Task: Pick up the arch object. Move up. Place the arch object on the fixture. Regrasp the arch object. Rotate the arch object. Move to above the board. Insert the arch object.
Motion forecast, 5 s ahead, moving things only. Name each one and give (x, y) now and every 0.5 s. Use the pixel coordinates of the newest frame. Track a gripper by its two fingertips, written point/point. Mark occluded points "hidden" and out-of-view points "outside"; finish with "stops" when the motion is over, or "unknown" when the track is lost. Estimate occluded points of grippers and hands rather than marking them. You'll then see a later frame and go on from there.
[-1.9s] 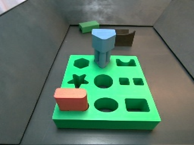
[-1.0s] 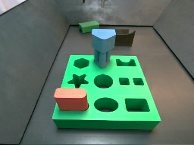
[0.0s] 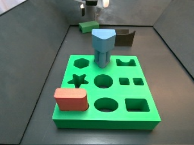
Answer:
green arch block: (89, 27) (89, 27) (89, 27) (89, 27) (90, 27) (90, 27) (90, 27) (90, 24) (90, 18) (90, 11) (90, 4)
gripper: (96, 21)/(84, 17) (91, 24)/(81, 19) (90, 26)/(81, 21) (93, 31)/(84, 25) (93, 33)/(84, 27) (90, 31)/(86, 29) (91, 31)/(87, 29) (90, 28)/(86, 26) (90, 22)/(86, 20) (90, 15)/(86, 13) (90, 7)/(86, 5)

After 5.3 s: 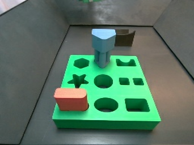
green arch block: (90, 0) hidden (103, 0) (117, 2) (125, 3) (123, 1) (123, 2) (121, 11) (121, 19) (121, 25) (122, 31)
gripper: (90, 0)/outside outside (109, 2)/(100, 2) (123, 6)/(112, 7) (130, 6)/(120, 8) (128, 4)/(119, 5) (128, 4)/(119, 4) (127, 13)/(118, 13) (125, 29)/(117, 29) (125, 33)/(117, 33) (131, 31)/(113, 31)

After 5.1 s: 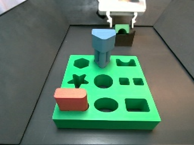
gripper: (132, 29)/(113, 28) (135, 14)/(115, 14) (139, 3)/(117, 1) (140, 1)/outside (138, 2)/outside (137, 1)/outside outside outside outside (130, 14)/(111, 13) (128, 27)/(110, 27)

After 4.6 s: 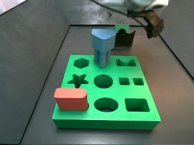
green arch block: (122, 33) (122, 33) hidden (111, 18) (101, 6) (95, 3) (89, 0) (89, 0) (87, 0) stops
gripper: (130, 17)/(111, 17) (128, 29)/(110, 29) (123, 32)/(116, 32) (116, 20)/(107, 20) (105, 5)/(96, 5) outside outside outside outside outside outside

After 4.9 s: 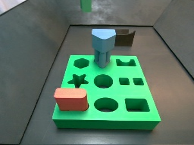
green arch block: (85, 0) (85, 0) (85, 0) (85, 0) (85, 0) (85, 3) (84, 9) (84, 16) (85, 25) (85, 29) (85, 32)
gripper: outside outside outside outside outside outside outside (80, 13)/(90, 13) (81, 24)/(90, 25) (82, 30)/(90, 31) (77, 29)/(96, 29)

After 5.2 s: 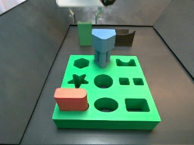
gripper: (77, 24)/(96, 24) (75, 16)/(95, 15) (76, 18)/(94, 15) (78, 19)/(92, 14) (81, 19)/(89, 13) (85, 20)/(86, 13) (88, 20)/(82, 13) (92, 19)/(79, 14) (94, 18)/(77, 15) (95, 17)/(76, 16) (94, 20)/(75, 20)

